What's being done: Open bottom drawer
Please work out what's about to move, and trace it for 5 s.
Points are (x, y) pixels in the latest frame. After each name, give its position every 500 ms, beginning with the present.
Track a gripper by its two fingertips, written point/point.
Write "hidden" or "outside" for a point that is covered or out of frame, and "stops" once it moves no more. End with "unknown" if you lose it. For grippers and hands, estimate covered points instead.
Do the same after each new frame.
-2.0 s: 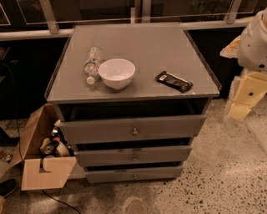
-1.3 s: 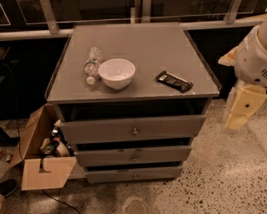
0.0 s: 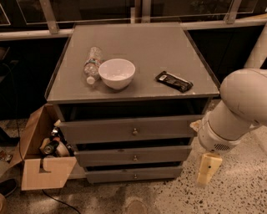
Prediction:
robot gripper with yellow fingers: (190, 125)/(201, 186) (181, 143)/(191, 196) (172, 160)/(181, 207) (162, 173)/(170, 212) (151, 180)/(157, 212) (148, 182)/(152, 212) (145, 185)/(149, 212) (140, 194)/(143, 212) (136, 204)/(138, 212) (138, 199)/(138, 212) (140, 194)/(139, 212)

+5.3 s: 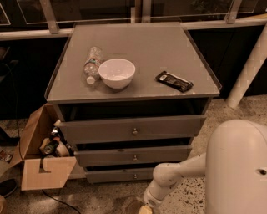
robot gripper with yellow fingers: (141, 191)/(139, 212) (143, 189)/(139, 212) (147, 190)/(143, 212) (153, 192)/(149, 212) (155, 191)/(149, 212) (157, 183)/(150, 212) (156, 177)/(149, 211) (154, 173)/(147, 206) (151, 168)/(145, 202) (151, 167)/(144, 200) (151, 166)/(144, 199)

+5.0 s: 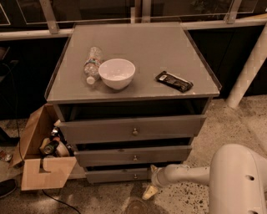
robot gripper with yellow fingers: (151, 166)/(144, 199) (151, 165)/(143, 197) (151, 165)/(143, 197) (151, 166)/(143, 198) (151, 166)/(144, 199) (152, 172)/(146, 206) (153, 177)/(148, 211) (153, 175)/(147, 209) (154, 171)/(147, 204) (154, 167)/(147, 199) (155, 165)/(147, 196)

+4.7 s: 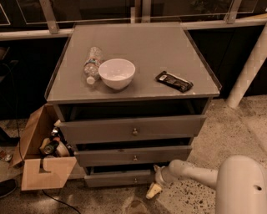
gray drawer with metal knob: (134, 176) (134, 176) (134, 176) (134, 177) (134, 179) (134, 181) (135, 183) stops
robot gripper with yellow fingers: (154, 166)/(147, 198) (155, 165)/(147, 195) (154, 167)/(146, 196) (156, 169)/(150, 201) (157, 171)/(151, 204) (157, 174)/(151, 208) (157, 177)/(151, 211) (156, 172)/(150, 206) (156, 175)/(150, 208) (156, 179)/(151, 208) (153, 186)/(151, 200)

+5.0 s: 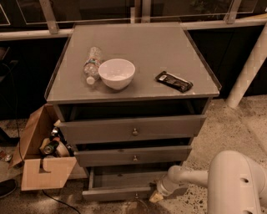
gray drawer with metal knob: (135, 183) (135, 186) (135, 186) (135, 187) (135, 188) (135, 189) (135, 191) (135, 194) (136, 194) (135, 192) (135, 190)
robot gripper with yellow fingers: (153, 186)/(151, 200) (153, 189)/(152, 200) (153, 190)/(152, 200) (154, 191)/(153, 200) (155, 194)/(154, 203) (155, 195)/(154, 204) (156, 199)/(155, 208) (158, 203)/(157, 212) (158, 204)/(157, 212) (158, 201)/(157, 211) (156, 197)/(156, 206)

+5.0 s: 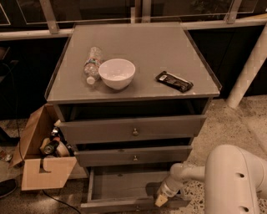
robot gripper with yellow fingers: (156, 197)/(156, 206) (156, 196)/(156, 205) (156, 196)/(156, 204) (156, 196)/(156, 204) (156, 196)/(156, 203) (157, 196)/(156, 202) (157, 196)/(156, 202) (162, 188)/(155, 211) (164, 186)/(154, 212) (166, 188)/(157, 212) (168, 190)/(160, 212)

